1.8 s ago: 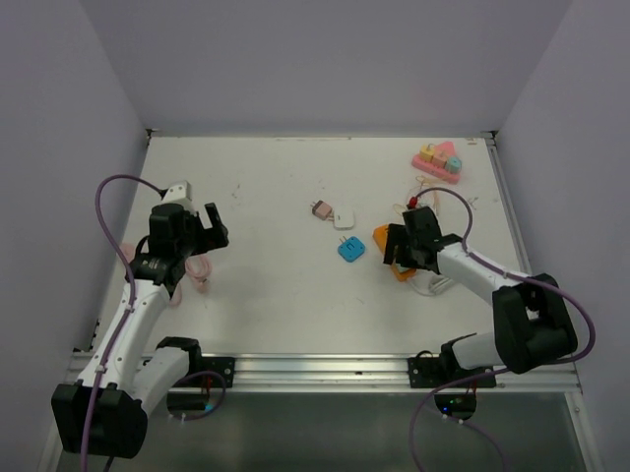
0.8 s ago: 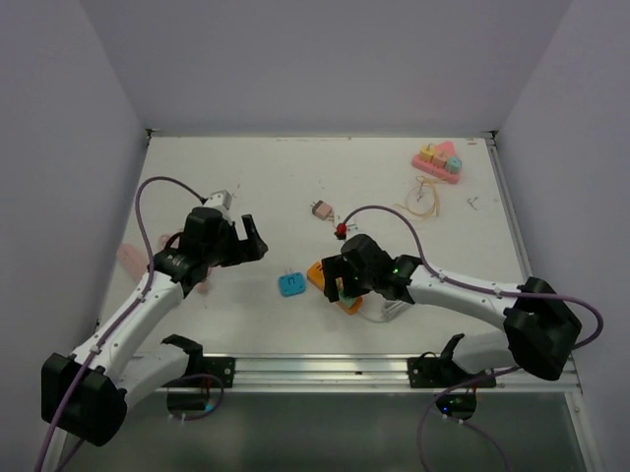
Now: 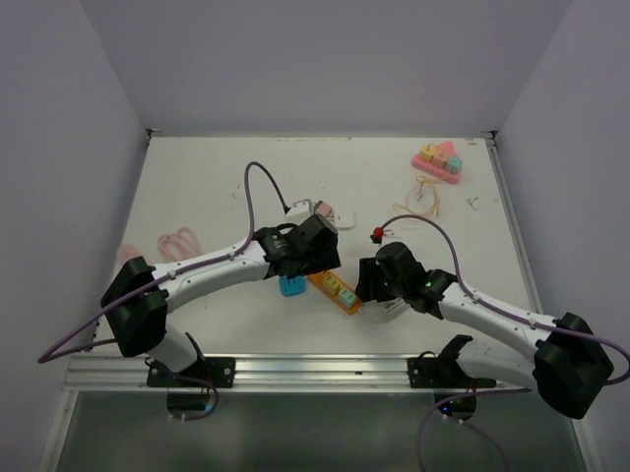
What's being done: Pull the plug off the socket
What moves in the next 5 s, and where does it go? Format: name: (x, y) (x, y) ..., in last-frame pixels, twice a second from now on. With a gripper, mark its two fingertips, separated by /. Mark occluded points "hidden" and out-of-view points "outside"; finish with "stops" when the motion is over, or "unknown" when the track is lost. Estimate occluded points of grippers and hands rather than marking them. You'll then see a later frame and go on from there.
orange power strip: (334, 288) (334, 284) (334, 280) (334, 276) (330, 268) stops
yellow plug: (332, 283) (332, 280) (332, 276) (333, 272) (329, 257) (326, 243) (297, 239) (282, 240) (282, 243) (282, 243) hidden
green plug: (346, 297) (343, 293) (340, 290) (337, 286) (331, 277) (326, 271) (328, 274) (329, 276) (329, 276) (329, 276) hidden
robot's left gripper: (305, 269)/(335, 261) (314, 284)/(339, 274) (327, 285)/(335, 281) (326, 268)/(334, 265) (322, 259)/(331, 257) (325, 237)/(333, 235) (277, 240)/(285, 236) (279, 236)/(288, 232) (259, 245)/(285, 232) (293, 264)/(325, 257) (312, 278)/(338, 276)
robot's right gripper: (356, 290)/(373, 287) (354, 295)/(370, 293) (349, 294)/(365, 292) (343, 285)/(356, 285) (338, 278)/(342, 278) (335, 274)/(339, 274) (336, 277)/(341, 277) stops

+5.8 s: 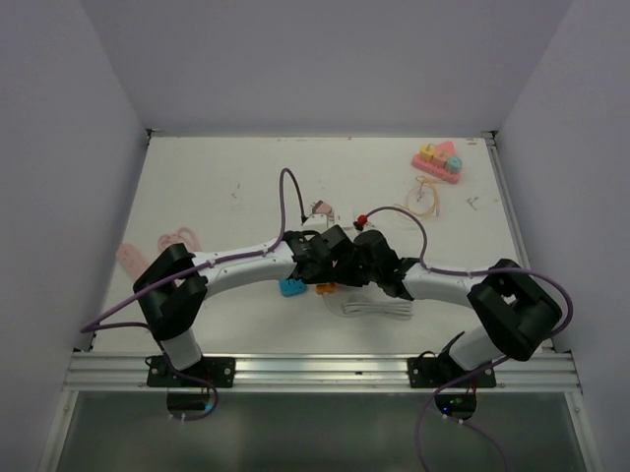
orange power strip: (326, 265) (319, 264) (317, 263) (321, 260) (319, 257) (325, 262) (328, 267) (328, 268) (327, 264) (331, 261) (339, 257)
green plug: hidden hidden hidden (319, 269) (317, 269) (322, 273) (325, 278) (324, 280) (324, 276) (328, 272) (337, 267)
robot's left gripper: (318, 277)/(326, 277) (310, 274)/(319, 273) (308, 274)/(317, 273) (314, 269)/(323, 268) (312, 266)/(321, 265) (315, 274)/(324, 273) (315, 279)/(324, 278) (315, 282)/(323, 280) (314, 280)/(322, 279) (309, 276)/(316, 274) (330, 270)/(337, 269)
robot's right gripper: (331, 277)/(336, 278) (325, 276)/(330, 276) (323, 275)/(327, 276) (329, 273)/(334, 274) (327, 270)/(331, 271) (331, 276)/(340, 278) (332, 280)/(346, 284) (327, 283)/(338, 286) (331, 282)/(338, 284) (329, 276)/(337, 278) (341, 271)/(350, 274)

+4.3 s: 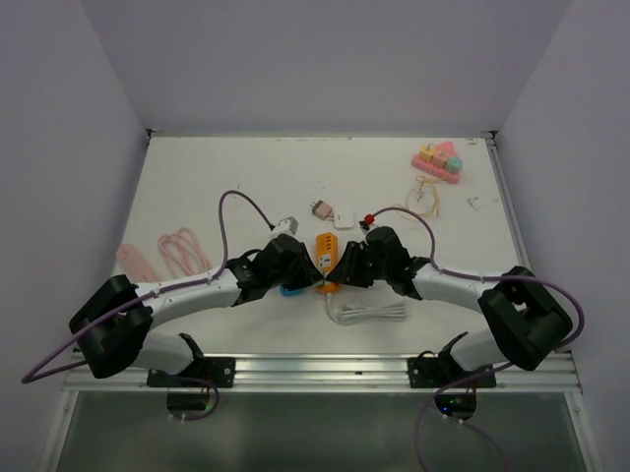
orange power strip: (327, 263) (335, 259) (341, 256) (339, 256) (341, 258) (343, 261) (345, 264) (346, 265) (346, 270) (332, 262) (303, 217)
green plug: (324, 274) (332, 269) (327, 262) (287, 247) (289, 249) stops
robot's left gripper: (313, 277)/(320, 275) (315, 274)/(322, 273) (319, 260)/(327, 259) (282, 247)/(289, 244) (286, 253)/(301, 248) (272, 249)/(301, 242) (323, 258)/(356, 271) (378, 289)/(399, 317) (382, 306)/(386, 313) (377, 273)/(381, 276) (278, 138)/(284, 139)
robot's right gripper: (331, 278)/(339, 280) (338, 276)/(346, 279) (342, 270)/(350, 273) (340, 270)/(348, 273) (339, 271)/(347, 273) (346, 281)/(369, 284) (390, 250)/(423, 258) (464, 251)/(494, 272) (472, 251)/(503, 274) stops

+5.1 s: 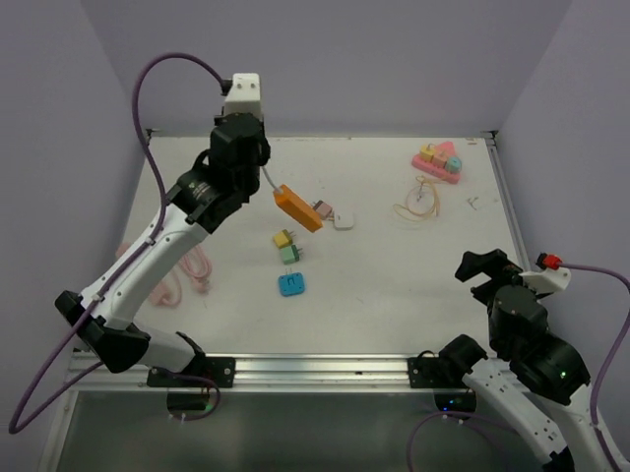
orange power strip: (297, 207) hidden (173, 214) (177, 214) (178, 213) hidden hidden hidden hidden hidden hidden
pink triangular socket: (438, 163) (438, 163) (438, 163) (438, 163) (438, 163) (438, 163) (438, 163) (438, 161) (433, 164) (404, 179) (400, 179)
teal plug: (454, 164) (454, 164) (454, 164) (454, 164) (454, 164) hidden (454, 164) (454, 162) (445, 166) (414, 180) (409, 182)
peach plug: (440, 158) (440, 158) (440, 158) (440, 158) (440, 158) hidden (440, 158) (439, 157) (433, 159) (403, 171) (398, 173)
yellow plug with cable: (427, 152) (427, 152) (427, 152) (427, 152) (427, 152) (427, 152) (427, 152) (426, 151) (421, 152) (393, 164) (388, 165)
coiled yellow cable: (420, 200) (420, 200) (420, 200) (420, 200) (420, 200) (420, 200) (420, 200) (420, 200) (418, 200) (398, 215) (384, 216)
robot's left gripper: (246, 127)/(253, 127) (182, 151)/(187, 150) (209, 191)/(214, 191) (178, 213)/(202, 202) (172, 194)/(203, 178) (181, 231)/(215, 220) stops
robot's right gripper: (467, 251)/(499, 272) (444, 252)/(477, 269) (436, 254)/(469, 269) (412, 258)/(446, 267) (401, 239)/(437, 248) (422, 191)/(451, 206) (448, 167)/(467, 188) (453, 139)/(469, 159) (438, 146)/(453, 165) (406, 165)/(421, 182) (412, 163)/(427, 177)

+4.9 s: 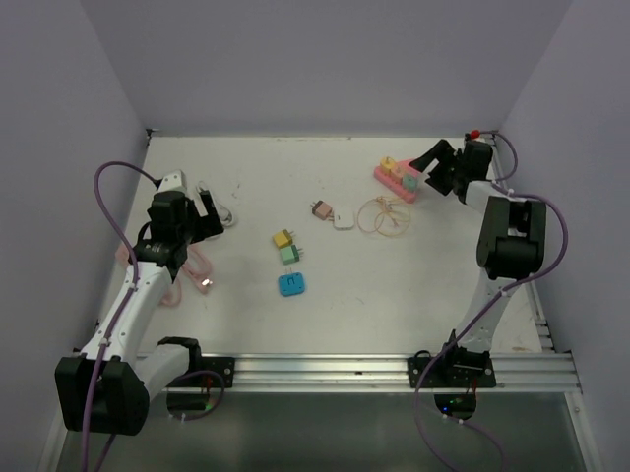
pink triangular socket: (400, 179) (400, 180) (394, 185) (392, 216) (386, 237) (385, 245) (384, 252) (383, 251) (381, 252) (380, 250) (383, 246)
teal plug: (409, 182) (409, 182) (400, 190) (385, 222) (376, 244) (375, 253) (375, 261) hidden (371, 262) (365, 258) (354, 248)
peach plug: (398, 173) (398, 173) (390, 180) (380, 209) (371, 226) hidden hidden hidden hidden hidden (369, 237)
yellow plug with cable: (388, 165) (388, 165) (381, 171) (376, 196) (368, 212) hidden hidden hidden hidden hidden (370, 223)
coiled yellow cable: (384, 216) (384, 216) (379, 218) (362, 228) (350, 242) (348, 247) (346, 252) (341, 253) (337, 258) stops
white charger: (344, 219) (344, 219) (344, 219) (337, 221) (331, 224) hidden hidden hidden hidden hidden hidden
robot's left gripper: (184, 229)/(218, 219) (185, 230)/(219, 220) (185, 230)/(219, 220) (194, 228)/(227, 220) (256, 240)/(288, 236) (346, 250)/(380, 247) (357, 254)/(387, 250) (361, 262)/(381, 259) (367, 260)/(377, 257) (363, 261)/(373, 258) (352, 250)/(363, 246)
robot's right gripper: (412, 164)/(427, 179) (405, 165)/(416, 175) (403, 177)/(408, 183) (400, 211)/(405, 216) (390, 241)/(395, 244) (390, 247)/(395, 250) (390, 246)/(394, 250) (388, 246)/(392, 250) (387, 246)/(392, 250) (387, 248)/(391, 252) (392, 244)/(396, 248)

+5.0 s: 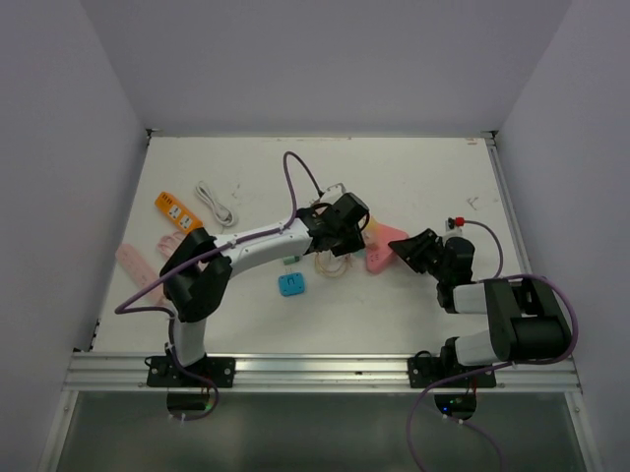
peach plug: (369, 237) (369, 236) (370, 234) (370, 234) hidden hidden hidden hidden (355, 230) (343, 250) (342, 251)
robot's left gripper: (353, 250)/(363, 246) (345, 260)/(357, 257) (323, 264)/(355, 257) (339, 232)/(372, 224) (348, 240)/(378, 235) (364, 240)/(377, 237) (365, 240)/(374, 238) (360, 241)/(369, 239) (353, 229)/(362, 226) (339, 249)/(348, 246) (323, 243)/(355, 234)

